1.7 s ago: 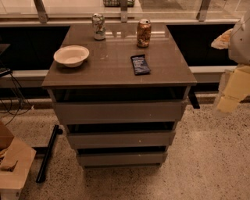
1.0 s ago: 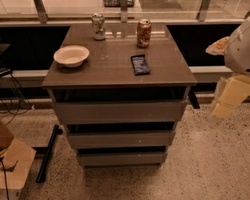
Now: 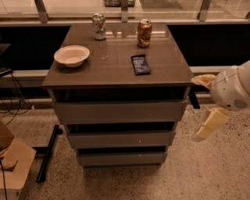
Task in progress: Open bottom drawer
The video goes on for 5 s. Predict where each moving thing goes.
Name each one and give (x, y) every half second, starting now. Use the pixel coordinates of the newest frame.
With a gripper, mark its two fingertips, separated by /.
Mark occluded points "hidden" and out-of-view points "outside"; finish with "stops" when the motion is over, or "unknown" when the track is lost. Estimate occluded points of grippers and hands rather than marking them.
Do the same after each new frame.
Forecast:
robot gripper with yellow fingers: (191, 80)/(195, 140) (188, 88)/(191, 142) (182, 96)/(183, 147) (175, 105)/(172, 154) (168, 114)/(161, 161) (167, 123)/(158, 165) (165, 133)/(155, 169) (165, 139)/(153, 173) (162, 141)/(150, 174) (157, 148)/(145, 179) (154, 149)/(141, 180)

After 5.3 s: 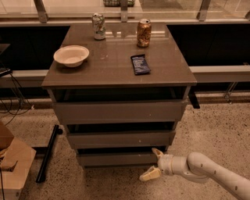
robot gripper with yellow fingers: (152, 149)/(140, 179) (152, 146)/(140, 176) (152, 146)/(140, 176) (150, 147)/(138, 177) (149, 148)/(137, 178) (148, 149)/(136, 178) (147, 149)/(134, 176) (148, 150)/(134, 175) (149, 149)/(135, 172) (148, 149)/(135, 169) (145, 153)/(136, 167)

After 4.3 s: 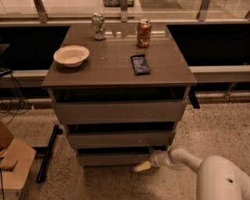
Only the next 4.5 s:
grey drawer: (122, 158) (122, 159) (122, 161) (121, 162) (121, 161) (121, 161) (122, 163) (122, 167) (122, 171) (122, 173)
robot gripper with yellow fingers: (149, 147)/(134, 170) (146, 151)/(136, 168) (143, 155)/(137, 166) (141, 157)/(138, 164) (144, 152)/(134, 167) (145, 153)/(137, 177) (145, 158)/(140, 181) (144, 167)/(144, 185) (147, 171)/(146, 194) (150, 170)/(148, 198)

